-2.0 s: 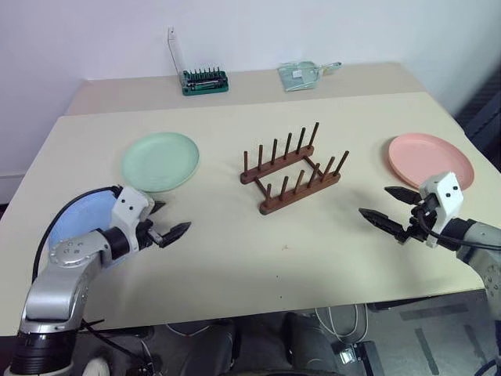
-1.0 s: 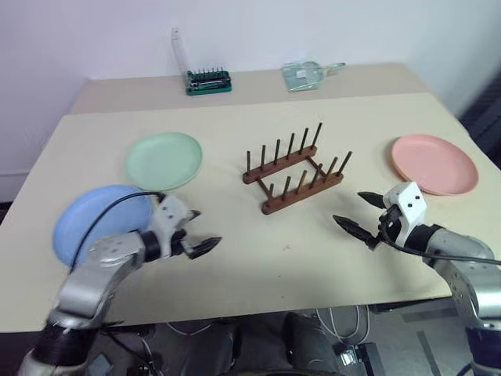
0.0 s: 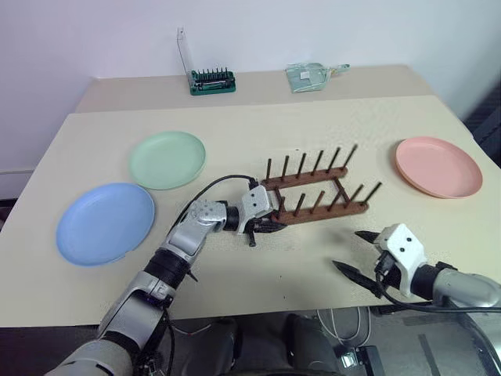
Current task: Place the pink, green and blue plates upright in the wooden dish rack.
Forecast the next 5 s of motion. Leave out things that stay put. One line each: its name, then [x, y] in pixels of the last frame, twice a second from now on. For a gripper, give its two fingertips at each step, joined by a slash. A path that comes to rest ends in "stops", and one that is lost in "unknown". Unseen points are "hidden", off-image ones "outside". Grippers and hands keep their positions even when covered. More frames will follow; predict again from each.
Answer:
wooden dish rack: [315, 190] [320, 191] [320, 191] [319, 179] [313, 169] [310, 165] [305, 161] [307, 161] [312, 162] stops
pink plate: [438, 167] [437, 166] [438, 167] [434, 166] [433, 165] [431, 163] [427, 161] [438, 153] [415, 61] [386, 89] [374, 118]
green plate: [168, 160] [166, 161] [168, 160] [165, 161] [163, 161] [161, 162] [157, 163] [159, 163] [164, 161] stops
blue plate: [106, 224] [104, 225] [106, 224] [103, 225] [101, 226] [99, 228] [95, 231] [97, 230] [102, 226] stops
left gripper: [287, 226]/[277, 210] [283, 226]/[279, 202] [277, 237]/[276, 232] [287, 214]/[285, 209] [280, 203]/[278, 199] [280, 203]/[278, 198] [283, 203]/[279, 198] [279, 205]/[276, 201] [268, 201]/[266, 196] stops
right gripper: [332, 261]/[354, 233] [342, 255]/[366, 226] [359, 240]/[361, 237] [360, 211]/[363, 208] [374, 200]/[381, 194] [397, 196]/[407, 186] [414, 188]/[425, 176] [416, 179]/[421, 172] [414, 88]/[418, 84] [393, 100]/[397, 97] [383, 115]/[389, 112]

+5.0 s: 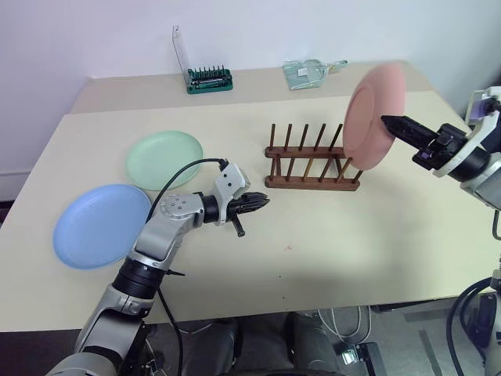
pink plate: [374, 117] [367, 132] [371, 135] [369, 135] [366, 134] [361, 133] [360, 132] [357, 132] stops
green plate: [164, 160] [163, 159] [166, 157] [186, 133] [212, 102] [242, 80] [257, 97] [282, 96] [306, 95] [317, 111] [316, 130]
blue plate: [103, 226] [101, 226] [105, 220] [103, 223] [100, 225] [96, 227] [94, 228] [93, 229] stops
left gripper: [271, 201]/[268, 196] [262, 184]/[252, 173] [136, 161]/[139, 146] [146, 136]/[149, 123] [170, 102]/[171, 92] [197, 73]/[197, 66] [214, 91]/[214, 83] [229, 137]/[225, 127] [243, 183]/[236, 171] [250, 205]/[242, 192] [257, 202]/[236, 177]
right gripper: [380, 117]/[385, 115] [424, 77]/[450, 70] [315, 150]/[330, 120] [295, 166]/[309, 132] [282, 173]/[297, 131] [267, 165]/[275, 135] [268, 143]/[267, 138] [285, 129]/[287, 126] [303, 115]/[307, 113] [311, 119]/[316, 117] [319, 106]/[343, 85]

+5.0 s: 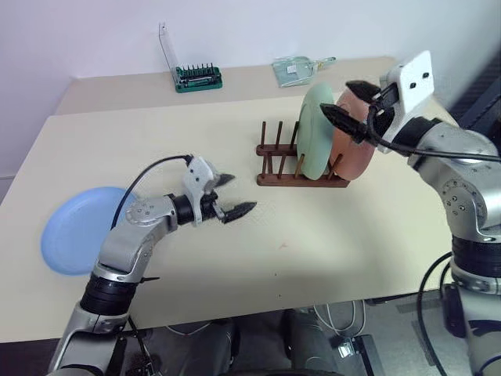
pink plate: [354, 131] [360, 133] [366, 136] [363, 134] [350, 131] stops
green plate: [315, 132] [322, 133] [326, 135] [324, 133] [312, 131] stops
blue plate: [91, 230] [97, 228] [101, 224] [199, 123] [232, 114] [240, 99] [266, 9] [262, 77] [272, 107] [272, 129] [270, 131]
left gripper: [258, 202]/[236, 176] [45, 219]/[33, 201] [69, 255]/[71, 240] [152, 125]/[150, 115] [184, 110]/[185, 103] [179, 75]/[171, 60] [169, 154]/[151, 146] [213, 185]/[200, 175] [216, 184]/[204, 175] [220, 184]/[207, 174] [206, 197]/[193, 188]
right gripper: [319, 105]/[345, 83] [280, 126]/[297, 92] [262, 204]/[263, 165] [237, 206]/[243, 157] [234, 172]/[233, 139] [241, 160]/[239, 154] [241, 42]/[252, 36] [258, 59]/[263, 56] [270, 82]/[275, 80] [272, 63]/[297, 52] [374, 193]/[395, 176]

